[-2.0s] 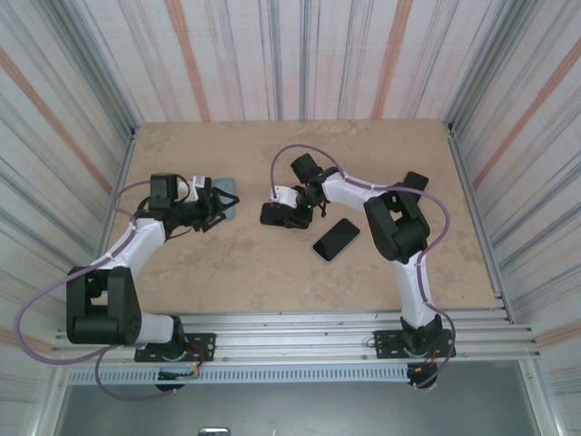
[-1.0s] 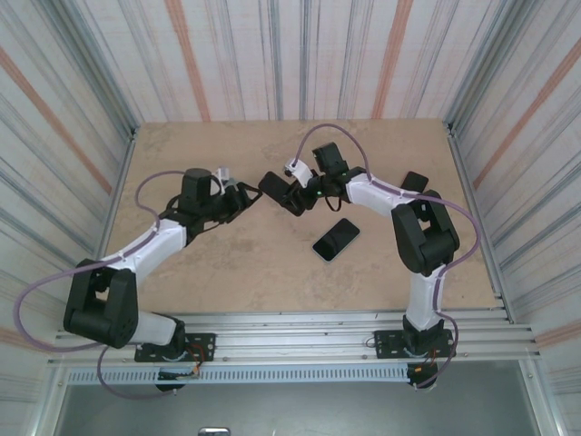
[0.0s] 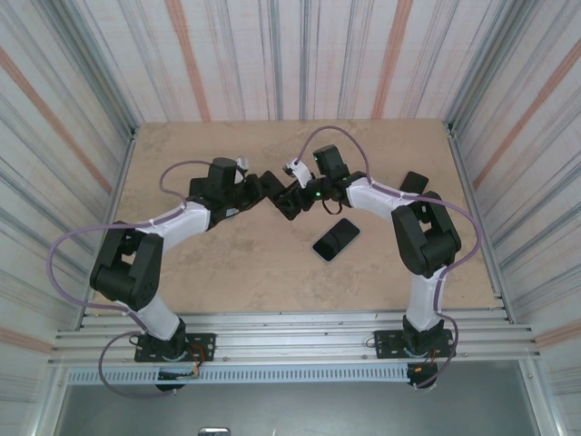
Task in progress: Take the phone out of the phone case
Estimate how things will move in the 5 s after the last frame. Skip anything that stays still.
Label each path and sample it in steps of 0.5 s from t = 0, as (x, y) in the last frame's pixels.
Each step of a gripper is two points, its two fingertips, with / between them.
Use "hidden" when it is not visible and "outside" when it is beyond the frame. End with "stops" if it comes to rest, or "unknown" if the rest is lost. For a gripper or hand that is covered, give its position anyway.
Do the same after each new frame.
black phone: (280, 194) (274, 191) (274, 178) (273, 166) (273, 162) (274, 160) (272, 156) (271, 154) stops
black phone case: (280, 194) (274, 191) (274, 178) (273, 166) (273, 162) (274, 160) (272, 156) (271, 154) stops
robot's left gripper: (270, 188)/(271, 187) (264, 186)/(266, 184) (262, 162)/(263, 160) (260, 158)/(261, 157) (261, 157)/(262, 155) (259, 157)/(260, 155) (261, 153)/(261, 151) (256, 150)/(256, 148) stops
robot's right gripper: (276, 205)/(286, 192) (281, 196)/(296, 182) (293, 201)/(306, 203) (292, 189)/(296, 194) (289, 184)/(289, 187) (287, 182)/(288, 184) (286, 186)/(287, 188) (287, 180)/(287, 181) stops

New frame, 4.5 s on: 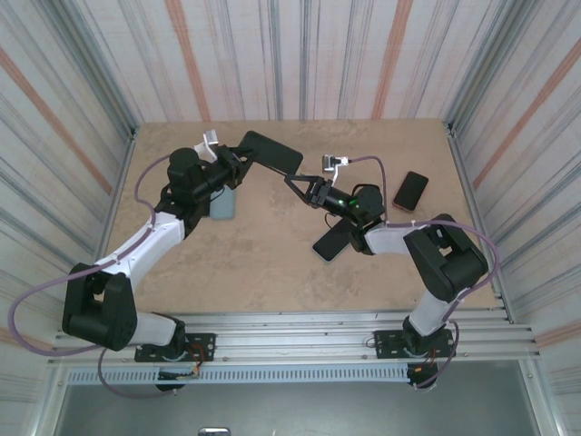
black phone: (271, 153) (274, 152) (278, 151) (279, 156) (276, 168) (273, 180) (271, 187) stops
black phone case: (271, 153) (274, 152) (278, 151) (279, 156) (276, 168) (273, 180) (271, 187) stops
robot's left gripper: (258, 151)/(258, 149) (256, 150)/(256, 148) (264, 148)/(264, 146) (262, 146)/(262, 144) (262, 147)/(263, 148) (265, 171)/(265, 173) (264, 178)/(264, 180) stops
robot's right gripper: (287, 178)/(286, 178) (285, 177)/(285, 178) (286, 184)/(286, 184) (297, 184)/(299, 184) (303, 199)/(307, 188) (297, 217)/(299, 203) (292, 214)/(292, 206) (289, 219)/(288, 211) (286, 220)/(286, 215) (283, 220)/(283, 217) (281, 207)/(281, 204)

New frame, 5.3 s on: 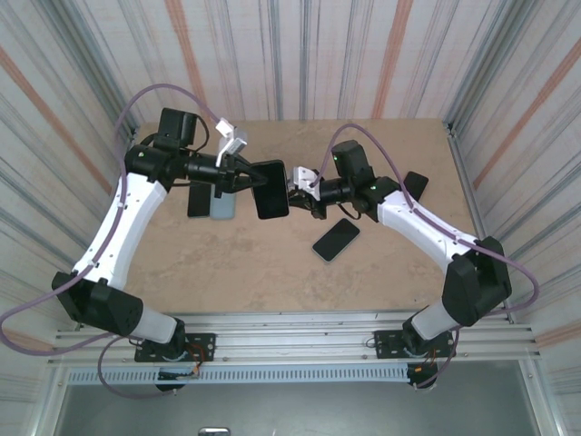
black phone: (270, 189) (273, 188) (273, 178) (276, 161) (281, 152) (280, 156) (285, 151) stops
black phone case: (270, 189) (273, 188) (273, 178) (276, 161) (281, 152) (280, 157) (285, 152) stops
robot's left gripper: (266, 179)/(266, 181) (269, 177)/(269, 179) (265, 162)/(266, 162) (266, 146)/(266, 145) (271, 139)/(272, 137) (271, 145)/(273, 139) (264, 150)/(270, 136) (274, 176)/(279, 162) (288, 177)/(290, 165) (289, 173)/(290, 161) (288, 171)/(288, 159)
robot's right gripper: (282, 203)/(282, 201) (282, 203)/(282, 196) (286, 190)/(288, 180) (290, 178)/(292, 177) (292, 168)/(292, 169) (292, 167)/(292, 168) (293, 166)/(293, 166) (299, 157)/(299, 157) (296, 158)/(296, 158) stops

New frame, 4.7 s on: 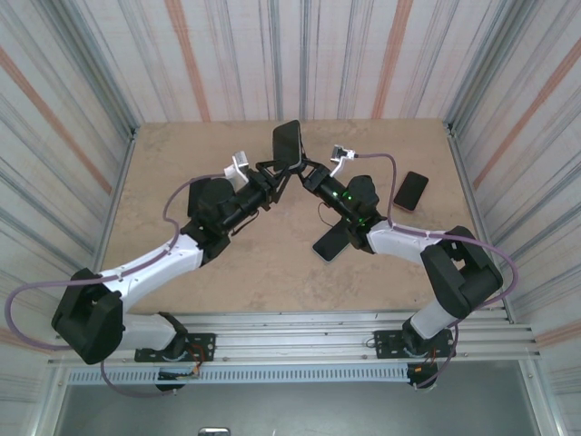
black phone: (288, 146) (286, 148) (285, 148) (287, 144) (287, 144) (293, 142) (305, 136) (269, 159) (259, 182) (258, 187) (258, 187)
black phone case: (289, 147) (287, 149) (286, 149) (287, 147) (287, 148) (286, 150) (286, 153) (295, 168) (288, 183) (283, 188) (283, 190)
robot's left gripper: (288, 172)/(288, 160) (288, 169)/(288, 159) (284, 164)/(284, 160) (287, 160)/(287, 158) (291, 159)/(291, 158) (291, 159)/(291, 157) (310, 152)/(310, 151) (267, 168)/(267, 167) (259, 196)/(260, 194) (261, 200)/(262, 198) (258, 196)/(259, 195)
robot's right gripper: (292, 159)/(293, 159) (293, 161)/(293, 161) (289, 162)/(289, 162) (290, 164)/(291, 164) (294, 165)/(294, 165) (290, 165)/(290, 165) (290, 169)/(290, 170) (302, 179)/(303, 179) (291, 195)/(292, 195) (287, 198)/(287, 198) (287, 200)/(288, 200)

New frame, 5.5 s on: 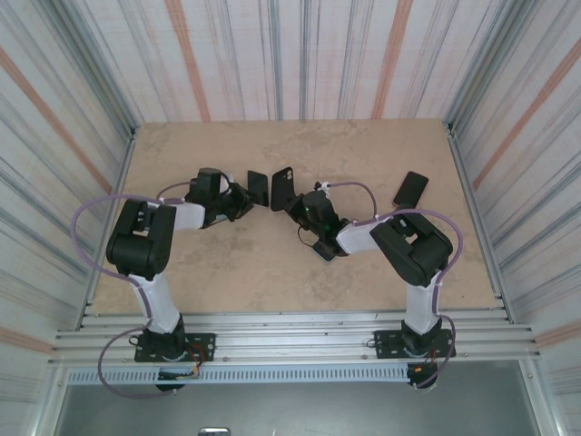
robot's left gripper: (257, 201)/(260, 197) (254, 206)/(259, 198) (250, 209)/(257, 199) (247, 208)/(255, 198) (246, 210)/(255, 199) (243, 211)/(253, 200) (241, 203)/(252, 192) (241, 201)/(252, 190) (240, 198)/(252, 188) (236, 188)/(250, 177) (243, 202)/(263, 191)
robot's right gripper: (286, 199)/(287, 199) (285, 201)/(286, 201) (285, 202)/(285, 202) (283, 205)/(283, 206) (283, 204)/(283, 205) (280, 201)/(284, 205) (279, 200)/(288, 204) (281, 201)/(290, 203) (281, 199)/(292, 202) (293, 195)/(314, 198) (320, 212)/(347, 223)

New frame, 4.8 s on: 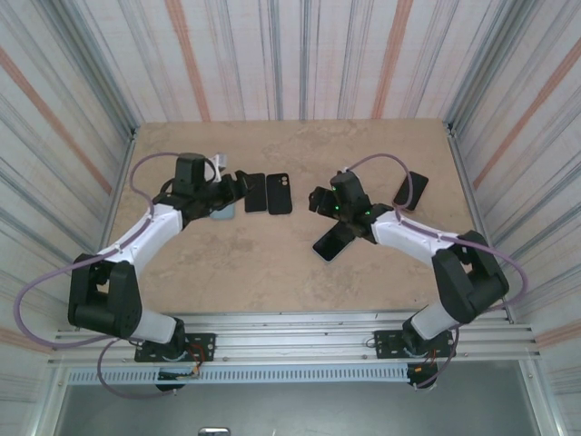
phone in light blue case: (336, 239) (336, 239) (336, 239) (336, 239) (336, 239) (337, 241) (336, 242) (335, 238) (334, 232) (332, 227) (330, 228)
robot's left gripper: (239, 194)/(258, 183) (245, 204)/(264, 194) (246, 205)/(265, 195) (246, 206)/(265, 196) (246, 209)/(265, 199) (247, 210)/(266, 200) (253, 212)/(272, 202) (266, 224)/(285, 217) (294, 245)/(314, 245) (312, 249)/(326, 247) (323, 241)/(326, 240)
robot's right gripper: (311, 197)/(335, 205) (332, 228)/(360, 244) (328, 239)/(355, 256) (324, 231)/(351, 247) (329, 232)/(353, 247) (333, 230)/(354, 244) (334, 229)/(352, 243) (334, 224)/(350, 240) (334, 217)/(349, 235) (332, 211)/(345, 230) (332, 214)/(344, 233)

